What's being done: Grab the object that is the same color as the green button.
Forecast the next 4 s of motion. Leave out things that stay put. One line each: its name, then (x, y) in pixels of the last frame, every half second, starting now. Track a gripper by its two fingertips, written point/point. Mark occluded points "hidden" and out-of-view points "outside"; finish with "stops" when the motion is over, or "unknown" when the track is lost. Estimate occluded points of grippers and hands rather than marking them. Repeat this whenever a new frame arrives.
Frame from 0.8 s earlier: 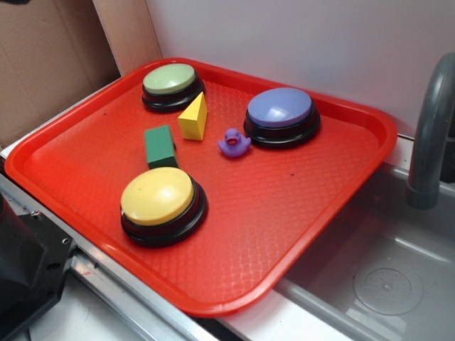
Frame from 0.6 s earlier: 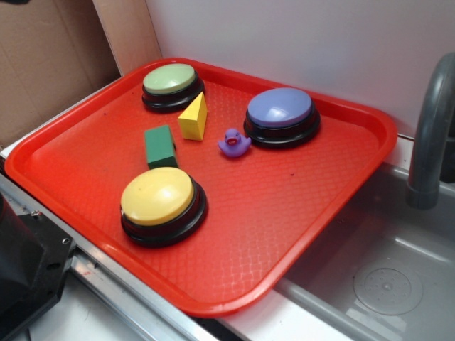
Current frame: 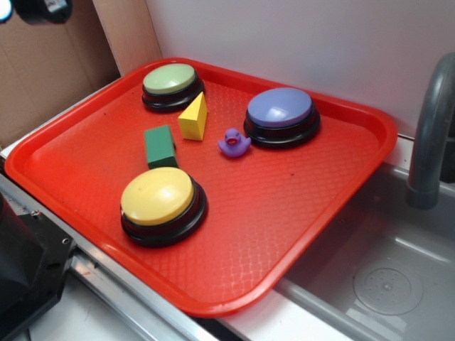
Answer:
green block: (161, 148) (161, 148) (161, 148) (161, 148) (159, 148) (150, 145) (137, 125) (120, 85) (108, 60)
robot's right gripper: (10, 24)/(56, 22) (82, 82)/(139, 71) (123, 126)/(179, 109) (140, 162)/(192, 146) (143, 165)/(188, 151) (146, 164)/(184, 154) (123, 137)/(162, 129) (113, 90)/(148, 91) (88, 51)/(118, 49)

